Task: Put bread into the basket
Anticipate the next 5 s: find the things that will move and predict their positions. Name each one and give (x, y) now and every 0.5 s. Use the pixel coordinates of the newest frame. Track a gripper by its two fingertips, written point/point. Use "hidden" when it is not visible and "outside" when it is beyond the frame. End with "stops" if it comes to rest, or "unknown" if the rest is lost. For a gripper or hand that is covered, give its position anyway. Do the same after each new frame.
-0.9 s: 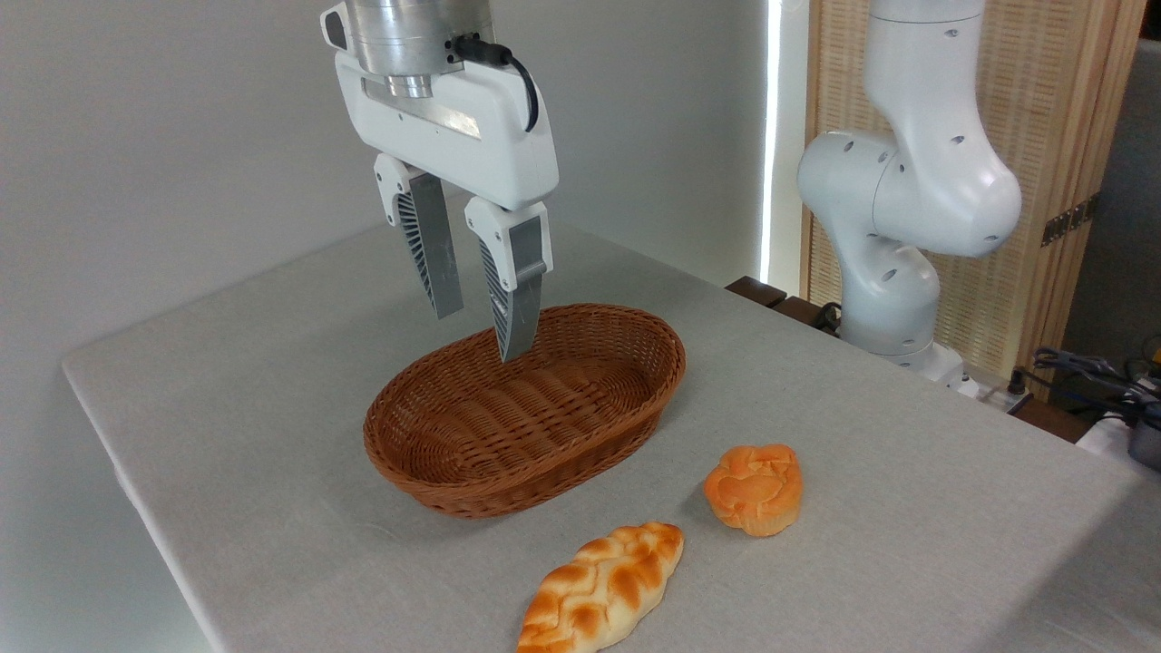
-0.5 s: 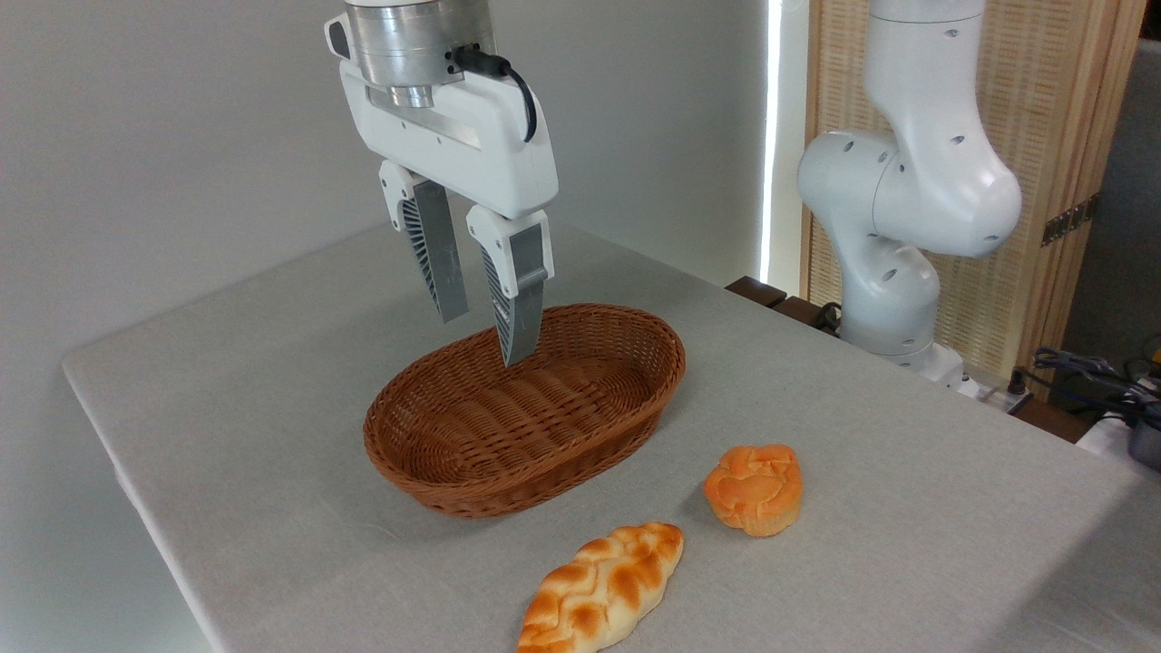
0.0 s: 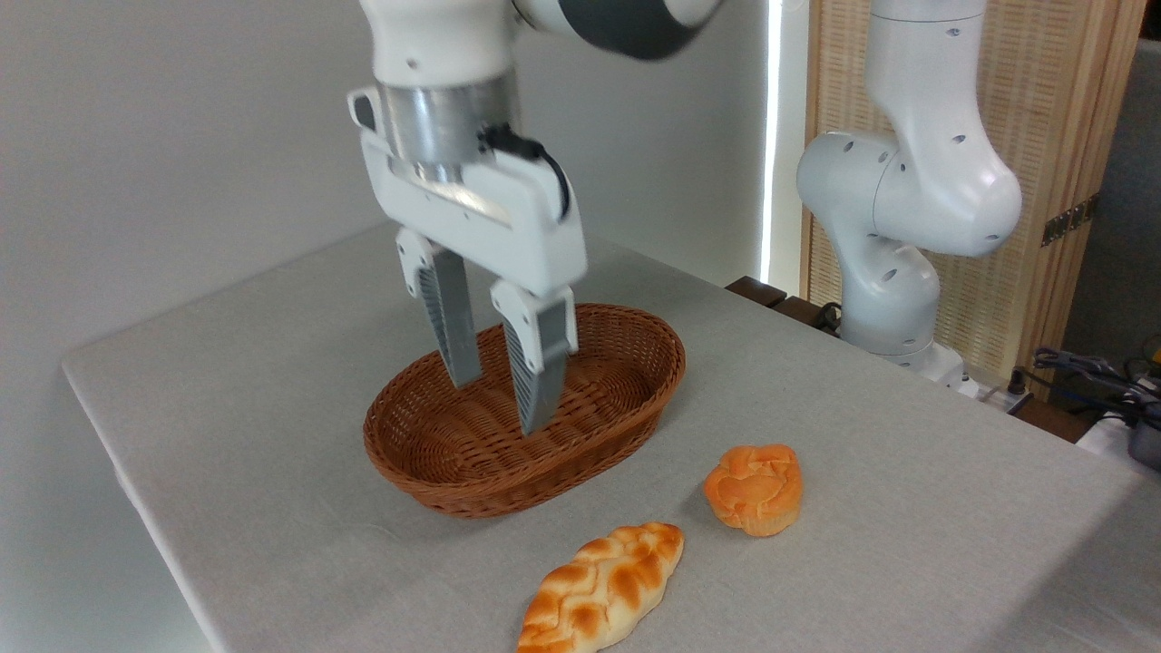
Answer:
long braided bread: (597, 595) (597, 595) (597, 595) (597, 595) (595, 595) (571, 553) (501, 401) (488, 417) (501, 439) stops
robot gripper: (466, 383)/(535, 430) (570, 530)/(646, 591) (579, 539)/(651, 600) (575, 559)/(649, 626) (586, 562)/(636, 614) (566, 515)/(613, 560) (501, 377)/(526, 414) (492, 397)/(513, 432) (484, 394)/(519, 441) (471, 357)/(517, 405) (457, 321)/(516, 370)

